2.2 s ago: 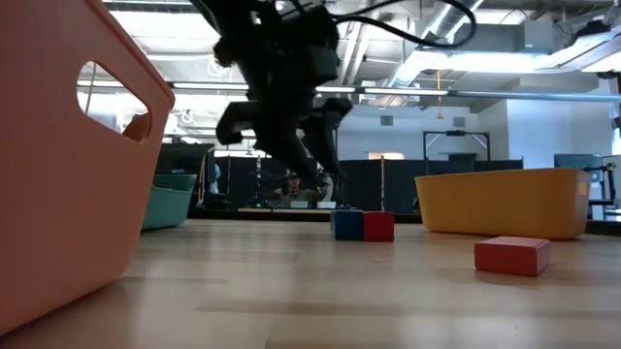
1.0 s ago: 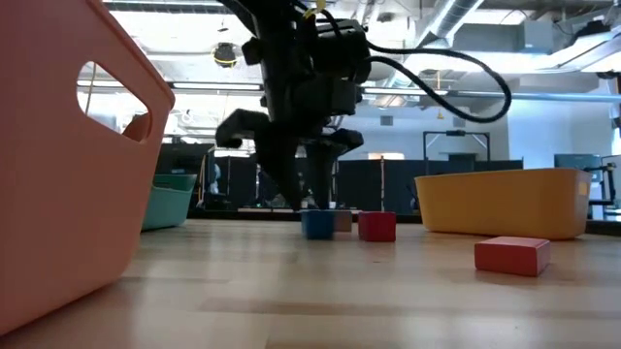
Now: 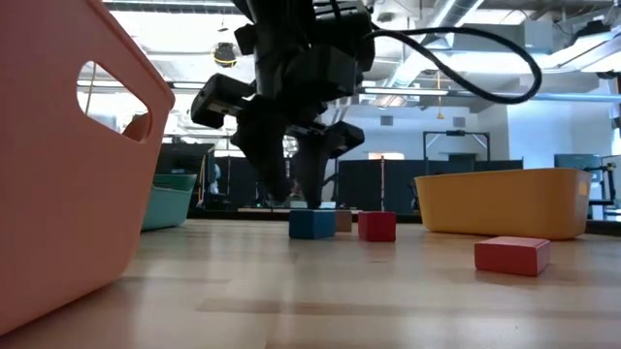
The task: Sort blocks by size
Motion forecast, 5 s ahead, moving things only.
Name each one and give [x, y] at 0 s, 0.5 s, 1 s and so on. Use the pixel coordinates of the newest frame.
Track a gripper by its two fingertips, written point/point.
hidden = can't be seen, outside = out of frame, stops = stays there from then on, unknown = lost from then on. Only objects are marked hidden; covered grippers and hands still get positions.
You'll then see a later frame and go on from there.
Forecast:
blue block: [312, 224] [313, 223] [318, 223] [323, 224] [329, 224] [329, 224] [328, 224] [320, 218] [289, 191] [198, 85] [110, 89]
robot's left gripper: [309, 198]/[281, 194] [291, 212]/[267, 208] [266, 208]/[245, 205] [302, 200]/[289, 201] [326, 199]/[330, 198] [329, 201]/[337, 197] [319, 218]/[328, 218] [318, 232]/[322, 236] [286, 196]/[284, 196] [207, 100]/[193, 89] [84, 103]/[46, 86]

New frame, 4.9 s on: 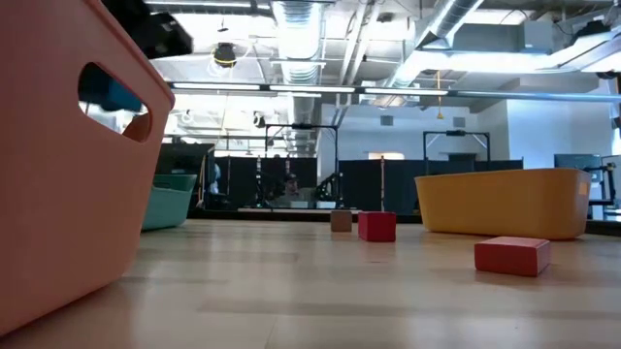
long red block: [376, 226] [376, 226] [376, 226] [376, 226] [376, 226] [378, 226] [381, 226] [383, 226] [385, 226] [385, 226] [376, 212]
robot's left gripper: [109, 96]/[76, 80] outside outside outside [24, 102]/outside [105, 70]/[17, 31] [122, 82]/[48, 61] [140, 87]/[76, 71] [138, 89]/[75, 74] [138, 90]/[75, 74] [143, 89]/[84, 76]
robot's right gripper: outside [461, 33]/[460, 34] [429, 114]/[443, 107] [381, 168]/[403, 164] [365, 188]/[390, 188] [360, 186]/[388, 189] [342, 217]/[372, 217] [340, 181]/[367, 179] [380, 193]/[400, 183] [391, 218]/[414, 205] [387, 234]/[409, 222]

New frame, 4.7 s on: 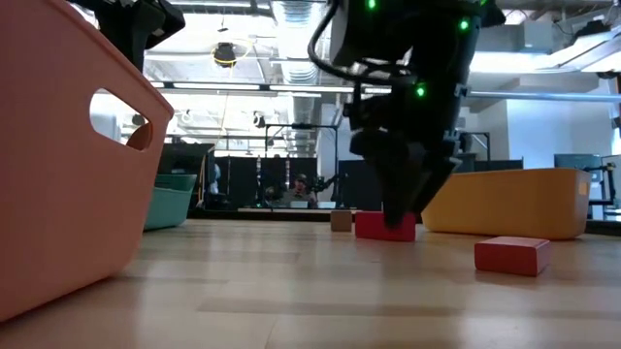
long red block: [385, 226] [369, 202] [353, 178] [338, 154] [313, 101] [286, 64] [252, 48] [236, 38] [237, 40] hidden hidden
robot's left gripper: [138, 89]/[75, 74] [154, 89]/[100, 79] [190, 85]/[148, 77] [216, 79]/[185, 79] [248, 64]/[224, 62] [245, 46]/[222, 24] [244, 47]/[222, 18] [248, 38]/[225, 8] [247, 39]/[238, 26] [210, 33]/[195, 19] outside
robot's right gripper: [390, 224]/[413, 211] [390, 233]/[407, 224] [388, 218]/[399, 213] [356, 160]/[366, 160] [336, 104]/[345, 110] [304, 65]/[313, 76] [271, 53]/[283, 66] [254, 42]/[267, 55] [255, 42]/[268, 56] [275, 58]/[295, 71] [349, 102]/[367, 97]

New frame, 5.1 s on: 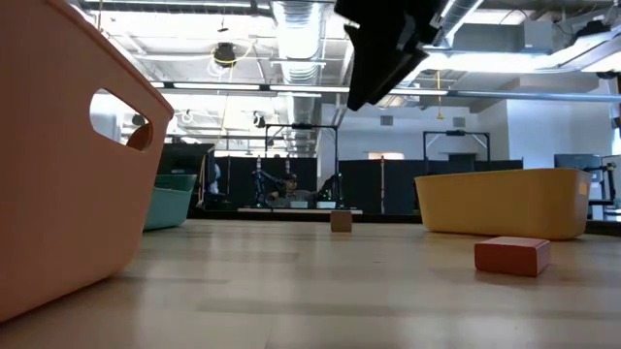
tan wooden block: [341, 221] [341, 221] [341, 221] [339, 221] [334, 220] [326, 209] [304, 155] [276, 89] [245, 28] [232, 9] [235, 6]
robot's left gripper: outside outside [14, 85]/outside [46, 88]/outside [46, 87]/outside [56, 89]/outside [110, 88]/[71, 83] [197, 39]/[182, 46] [220, 3]/[193, 25] outside/[213, 27] outside/[222, 7]
robot's right gripper: [353, 107]/[371, 100] [337, 131]/[363, 126] [330, 189]/[360, 187] [325, 196]/[354, 196] [322, 232]/[352, 230] [330, 227]/[349, 224] [320, 215]/[338, 211] [285, 76]/[302, 92] [252, 15]/[269, 48] outside/[255, 29] outside/[254, 26]

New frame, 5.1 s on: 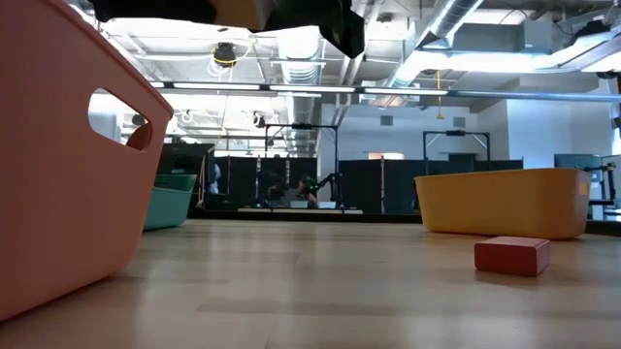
robot's left gripper: outside/[223, 6] outside outside outside outside outside outside outside outside outside outside
robot's right gripper: outside/[253, 25] outside/[259, 35] outside/[341, 42] outside/[513, 78] outside outside outside outside outside outside outside

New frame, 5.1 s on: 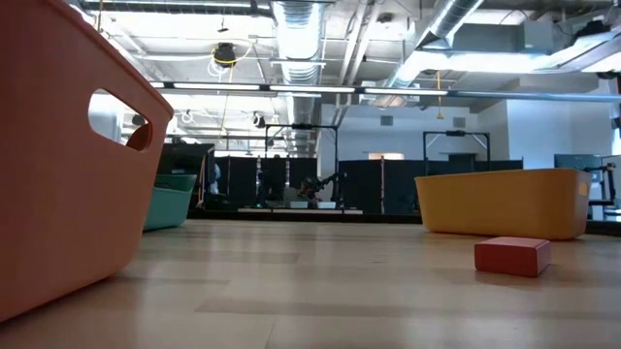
yellow block: hidden hidden hidden hidden hidden hidden [607, 161] hidden [83, 10] hidden hidden
robot's right gripper: outside outside outside outside outside outside outside outside outside outside/[10, 72] outside

